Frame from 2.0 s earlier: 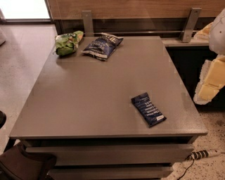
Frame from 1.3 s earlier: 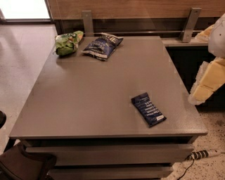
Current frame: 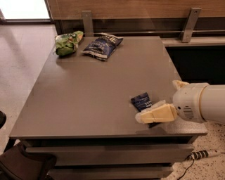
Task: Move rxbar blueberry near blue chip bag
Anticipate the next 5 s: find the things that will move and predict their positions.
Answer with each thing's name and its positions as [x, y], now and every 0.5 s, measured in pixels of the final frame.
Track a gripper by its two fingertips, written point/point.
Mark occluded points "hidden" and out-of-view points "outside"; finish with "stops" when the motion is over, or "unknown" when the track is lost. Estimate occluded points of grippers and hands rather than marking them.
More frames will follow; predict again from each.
white gripper with yellow fingers: [137, 118]/[174, 82] [133, 111]/[174, 82] [134, 105]/[178, 78] [138, 122]/[181, 96] [138, 131]/[183, 105] [135, 132]/[183, 107] [131, 131]/[181, 107] [131, 130]/[179, 106] [130, 129]/[178, 103] [131, 128]/[178, 103] [133, 124]/[177, 103]

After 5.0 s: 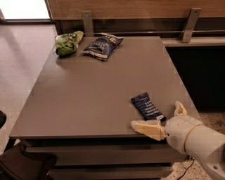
dark blue rxbar blueberry bar: [148, 109] [152, 107] [155, 105] [157, 104] [159, 102] [172, 87] [180, 69] [174, 51] [155, 39] [138, 42] [133, 43]
white gripper with yellow fingers: [133, 124]/[177, 103] [141, 118]/[171, 103] [149, 111]/[165, 103] [151, 109]/[166, 102] [153, 107]/[168, 100] [166, 92]/[181, 85] [175, 74]/[190, 66] [171, 56]/[184, 47] [153, 43]/[165, 33] [135, 47]/[146, 36] [130, 48]/[141, 38]

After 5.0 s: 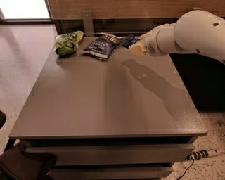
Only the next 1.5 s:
white gripper with yellow fingers: [130, 48]/[141, 38] [132, 49]/[140, 41] stops

